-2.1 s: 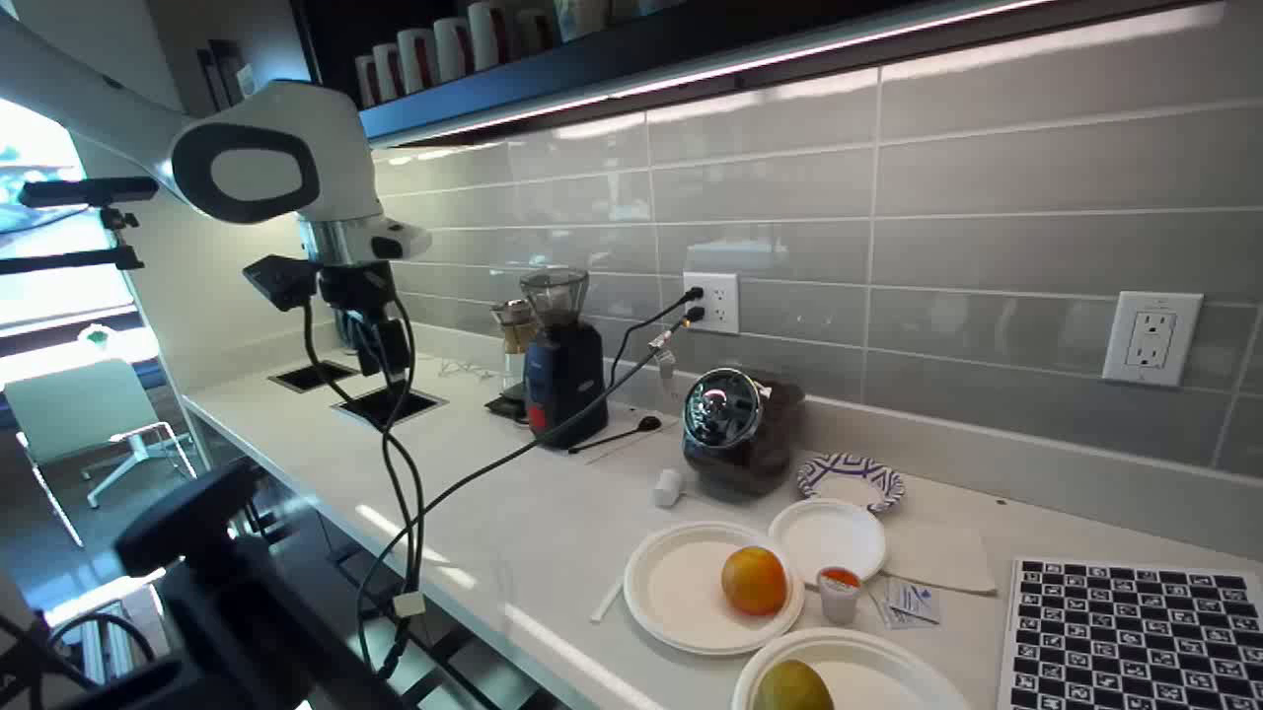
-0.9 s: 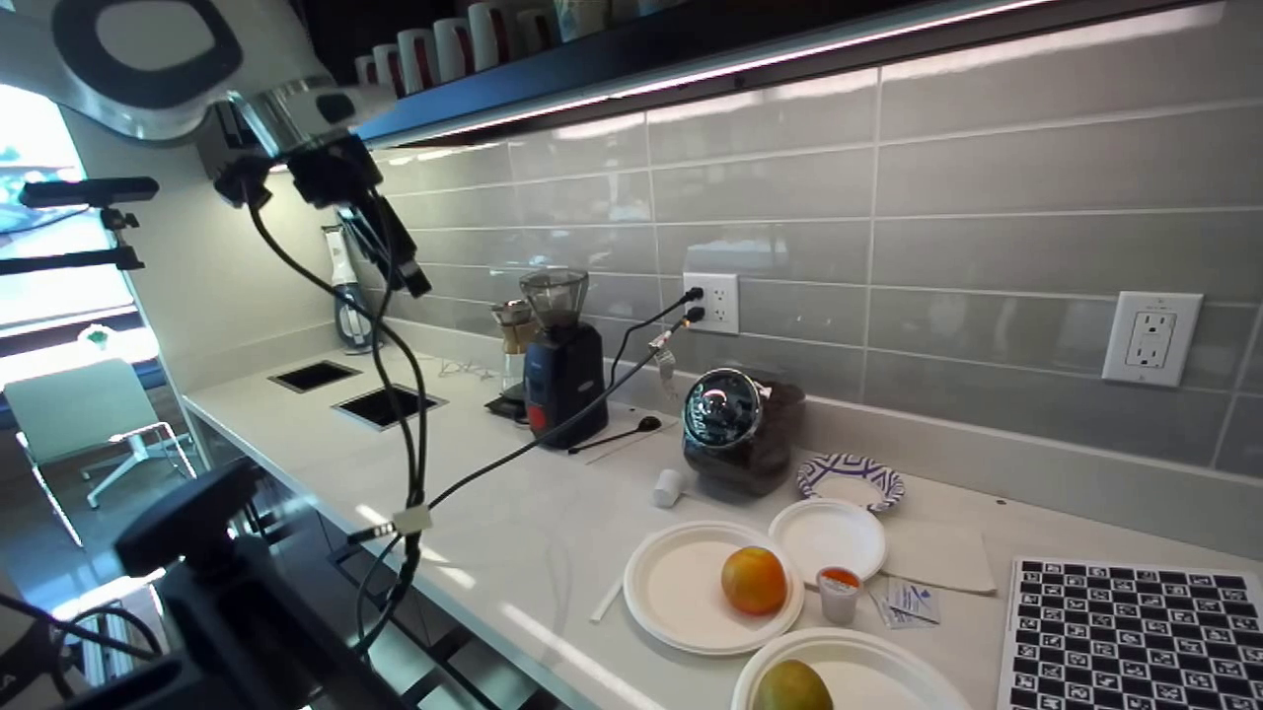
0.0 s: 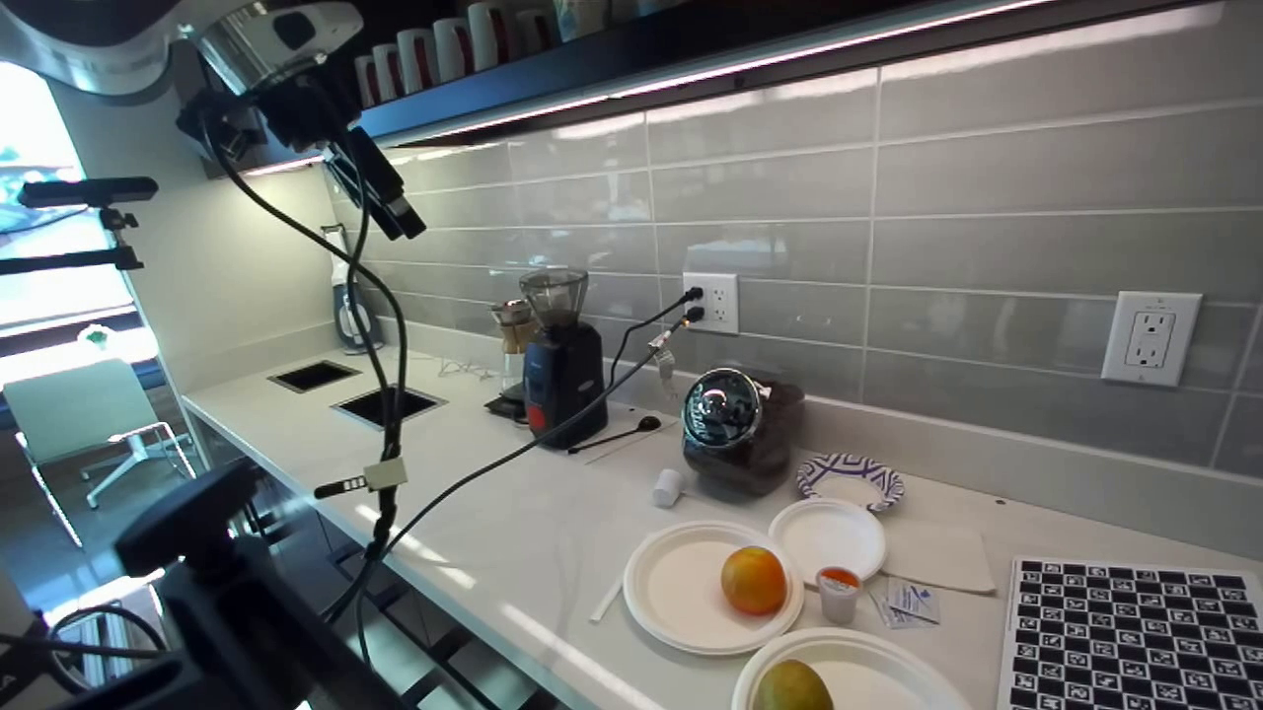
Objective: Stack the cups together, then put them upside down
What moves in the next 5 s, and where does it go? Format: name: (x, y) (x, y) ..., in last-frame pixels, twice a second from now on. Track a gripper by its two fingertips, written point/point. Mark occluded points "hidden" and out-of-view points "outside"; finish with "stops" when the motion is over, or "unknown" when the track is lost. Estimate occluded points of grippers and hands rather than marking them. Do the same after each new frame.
black robot gripper: (393, 239)/(418, 233) (418, 89)/(434, 69) outside outside outside outside outside outside outside outside outside

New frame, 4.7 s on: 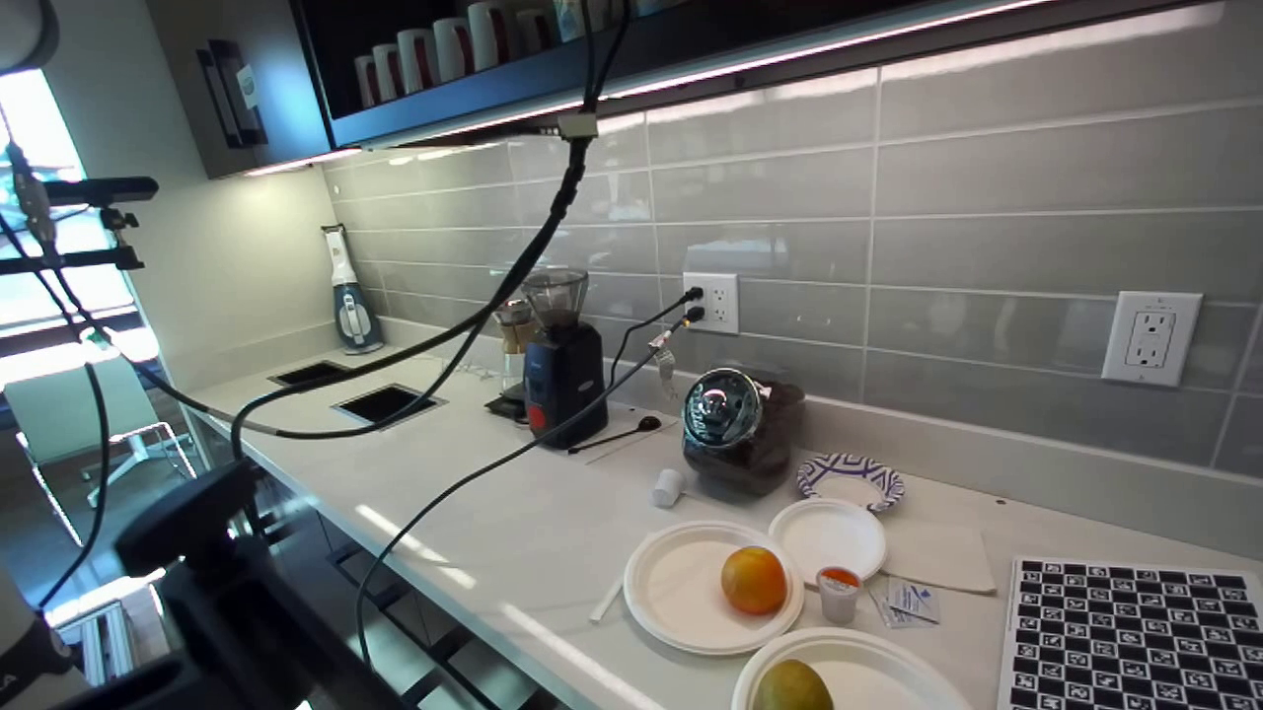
patterned paper cup: (661, 0) (657, 0) hidden hidden hidden hidden hidden (576, 0) stops

